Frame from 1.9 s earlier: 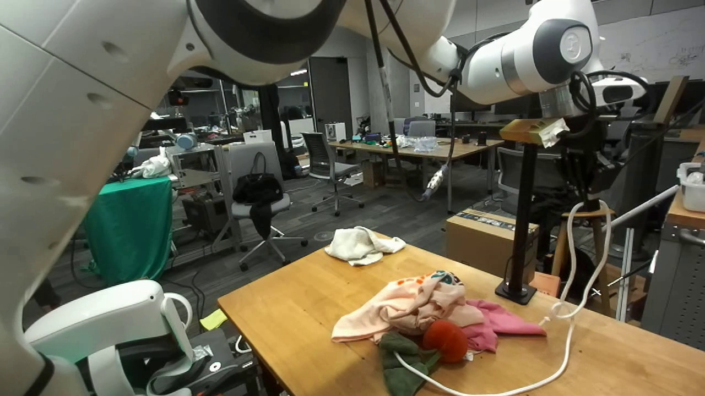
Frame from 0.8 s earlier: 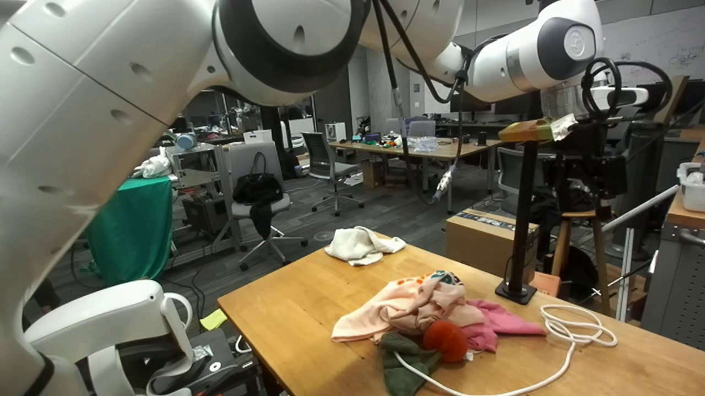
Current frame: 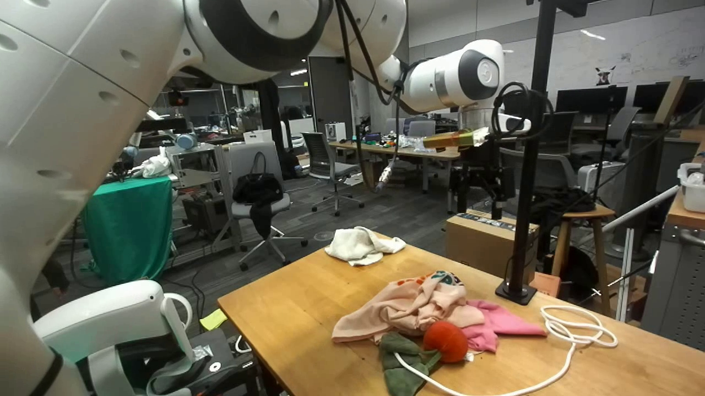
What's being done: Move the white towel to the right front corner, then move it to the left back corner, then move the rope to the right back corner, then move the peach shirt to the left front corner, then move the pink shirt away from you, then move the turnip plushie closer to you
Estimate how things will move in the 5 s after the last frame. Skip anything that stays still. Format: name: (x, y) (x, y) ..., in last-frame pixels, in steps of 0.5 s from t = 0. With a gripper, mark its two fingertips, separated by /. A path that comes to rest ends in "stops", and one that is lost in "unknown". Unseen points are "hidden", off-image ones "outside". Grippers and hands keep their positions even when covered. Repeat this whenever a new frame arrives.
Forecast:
gripper: (497, 220)/(464, 214) (466, 240)/(435, 232) (468, 274)/(432, 260) (443, 287)/(409, 272) (418, 288)/(388, 274) (415, 289)/(388, 276) (419, 298)/(395, 285) (419, 291)/(396, 280) (433, 293)/(409, 283) (438, 298)/(422, 292) (431, 297)/(428, 296)

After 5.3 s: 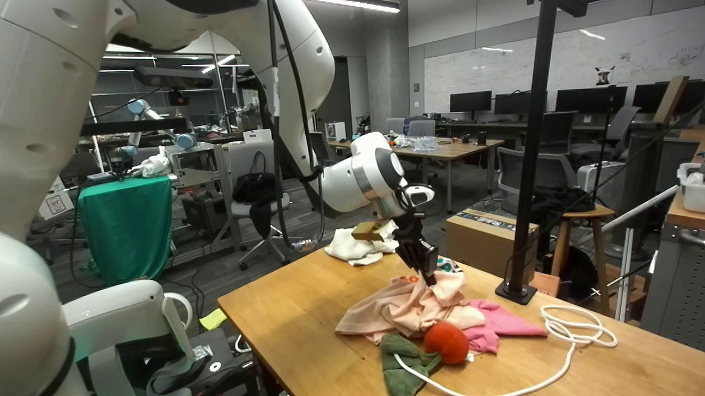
peach shirt: (412, 305) (415, 282) (391, 251) (355, 242) (322, 246) (296, 256) (277, 275) (267, 286) (267, 290) (267, 297) (267, 297)
gripper: (432, 284)/(429, 283) (430, 236)/(427, 236) (397, 203)/(394, 204) (363, 200)/(359, 201) (328, 203)/(324, 204) (299, 220)/(296, 220) (279, 248)/(276, 247) (272, 254)/(269, 253) (279, 255)/(270, 249) (299, 257)/(278, 245) (355, 258)/(329, 254)

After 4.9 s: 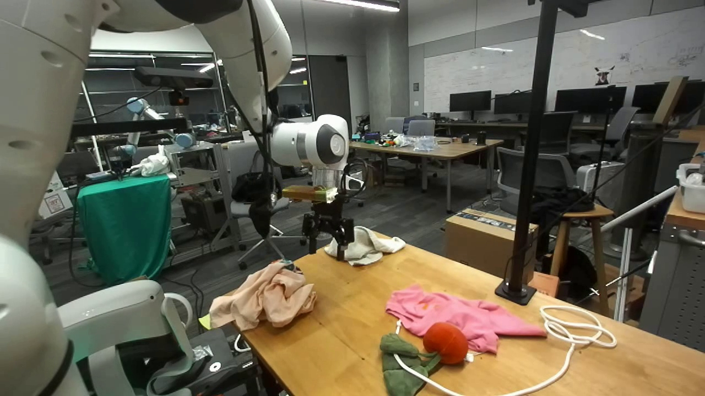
pink shirt: (456, 316) (456, 316) (456, 316) (456, 316) (456, 316) (456, 316) (455, 316) (453, 316) (442, 309) (430, 300) (432, 291)
gripper: (340, 259)/(314, 254) (389, 258)/(363, 256) (422, 270)/(395, 264) (435, 284)/(410, 272) (446, 305)/(421, 288) (455, 307)/(429, 289) (464, 316)/(436, 297) (462, 334)/(434, 313) (449, 325)/(422, 305) (435, 312)/(409, 294) (439, 302)/(416, 285)

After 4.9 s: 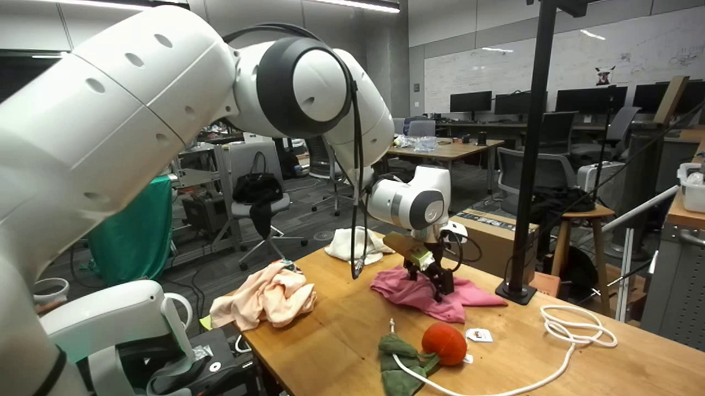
gripper: (438, 303)/(414, 287) (439, 294)/(418, 278) (435, 287)/(416, 273) (430, 270)/(412, 257) (437, 265)/(418, 251) (436, 295)/(418, 278) (419, 321)/(403, 300) (421, 331)/(405, 308) (437, 348)/(420, 323) (452, 347)/(434, 322) (461, 364)/(442, 337)

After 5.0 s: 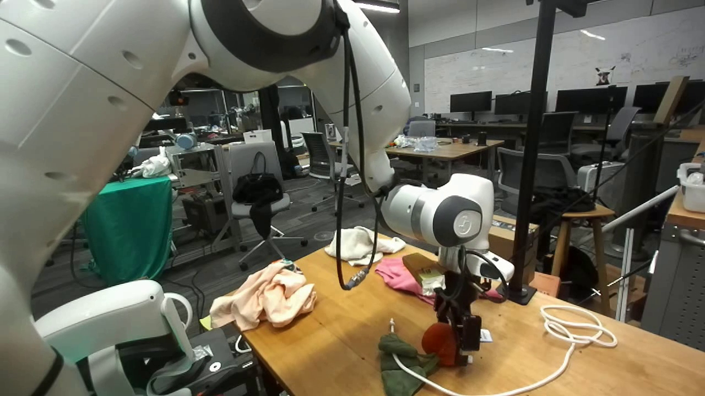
red turnip plushie with green leaves: (423, 356) (423, 356) (426, 355) (440, 333) (456, 299) (474, 288) (473, 302) (432, 319) (392, 337) (356, 354) (337, 365)
gripper: (461, 364)/(442, 337) (458, 366)/(449, 353) (457, 361)/(453, 356) (468, 330)/(465, 327) (478, 285)/(477, 284) (502, 273)/(501, 272) (502, 287)/(501, 286) (460, 300)/(459, 299) (413, 319)/(411, 319) (378, 341)/(376, 341) (350, 358)/(347, 357)

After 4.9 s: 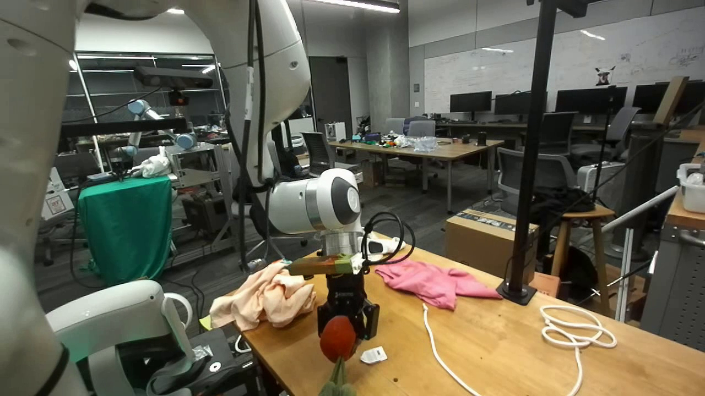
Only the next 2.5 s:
gripper: (354, 356)/(352, 356) (349, 354)/(343, 353) (365, 350)/(337, 349) (377, 330)/(342, 326) (371, 266)/(339, 263) (363, 193)/(329, 191)

